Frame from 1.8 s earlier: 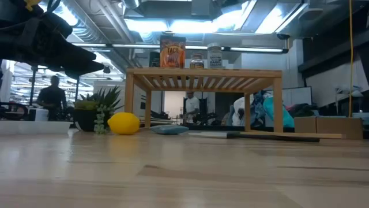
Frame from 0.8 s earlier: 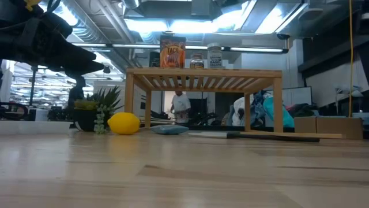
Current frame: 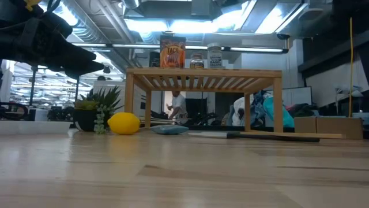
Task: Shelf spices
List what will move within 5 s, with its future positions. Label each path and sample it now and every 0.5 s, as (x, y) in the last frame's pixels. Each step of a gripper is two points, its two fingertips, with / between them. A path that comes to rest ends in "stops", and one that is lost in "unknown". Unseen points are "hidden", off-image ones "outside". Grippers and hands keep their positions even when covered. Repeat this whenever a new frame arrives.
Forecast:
robot's left gripper: (103, 68)/(95, 60) (103, 68)/(95, 60) (103, 68)/(96, 59) (103, 69)/(98, 54) (107, 41)/(101, 28) (106, 34)/(100, 21) (106, 36)/(100, 23) (107, 46)/(101, 34) stops
robot's right gripper: outside (303, 32)/(304, 38) (301, 36)/(306, 42) (307, 16)/(305, 29) outside/(303, 20) outside/(280, 12) (231, 34)/(242, 39) (227, 39)/(237, 43) (222, 48)/(228, 55) (212, 54)/(217, 60) (209, 56)/(212, 60)

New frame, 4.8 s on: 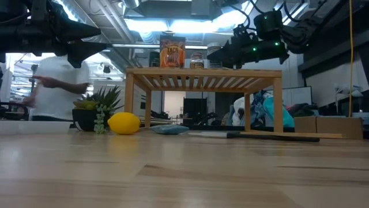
bagel sesame seasoning bottle: (214, 57) (214, 57) hidden hidden hidden (142, 60) (122, 86) (120, 105) (114, 107) (107, 106) (105, 106)
robot's left gripper: (107, 47)/(101, 34) (107, 47)/(101, 34) (107, 47)/(101, 34) (107, 47)/(101, 34) (107, 48)/(101, 34) (106, 59)/(101, 45) (106, 58)/(101, 44) (106, 58)/(101, 44) (106, 59)/(101, 44) (105, 62)/(100, 48) (105, 65)/(100, 53)
robot's right gripper: (208, 55)/(213, 61) (209, 56)/(212, 59) (220, 21)/(221, 27) outside outside/(183, 12) (115, 45)/(123, 56) (110, 84)/(120, 89) (107, 100)/(117, 104) (93, 123)/(109, 123) (74, 104)/(91, 107) (79, 88)/(96, 90)

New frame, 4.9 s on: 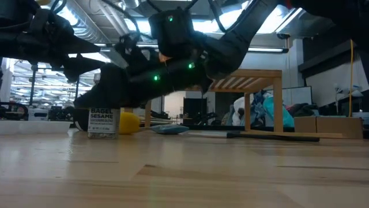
robot's right gripper: (79, 97)/(95, 98) (84, 66)/(97, 72) (133, 36)/(136, 42) (184, 21)/(186, 24) (224, 41)/(226, 41) (221, 44)/(225, 46) (222, 45)/(224, 51) (212, 56)/(216, 59) (198, 58)/(204, 61) (187, 63)/(193, 65) (187, 63)/(192, 64)

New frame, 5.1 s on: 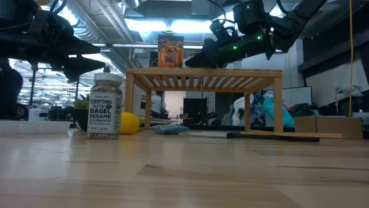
small glass spice jar: (195, 62) (196, 56) (198, 54) (179, 88) (142, 107) (139, 121) stops
robot's right gripper: (188, 62)/(192, 63) (189, 35)/(193, 40) (185, 47)/(192, 56) (161, 91)/(171, 98) (121, 107)/(133, 112) (122, 123)/(139, 125) (115, 101)/(134, 105) (119, 63)/(137, 71) (141, 62)/(157, 61) (194, 42)/(206, 29) (225, 45)/(233, 39)

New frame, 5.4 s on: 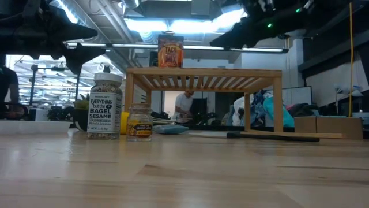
orange taco mix pouch: (171, 53) (171, 53) (171, 53) (171, 53) (171, 53) (171, 52) (171, 52) (175, 51) (191, 45) (196, 59) (191, 82)
robot's right gripper: (210, 44)/(213, 42) (204, 55)/(210, 50) (204, 58)/(209, 54) (205, 61)/(210, 57) (203, 58)/(207, 57) (183, 48)/(185, 51) (173, 54)/(175, 56) (178, 54)/(178, 55) (193, 50)/(193, 50) (205, 51)/(206, 52) (191, 83)/(191, 84)

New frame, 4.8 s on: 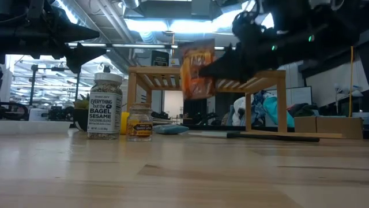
orange taco mix pouch: (198, 70) (182, 99) (171, 106) (169, 106) (166, 105) stops
robot's left gripper: (106, 52)/(100, 38) (106, 55)/(100, 40) (105, 57)/(99, 43) (105, 57)/(99, 43) (105, 57)/(99, 43) (103, 69)/(98, 56) stops
robot's right gripper: (198, 75)/(199, 76) (181, 104)/(181, 105) (170, 109)/(171, 111) (170, 112)/(171, 113) (162, 114)/(163, 115) (162, 114)/(164, 115) (162, 114)/(164, 115) (162, 114)/(164, 115) (162, 113)/(165, 114) (163, 108)/(173, 112) (190, 78)/(198, 86)

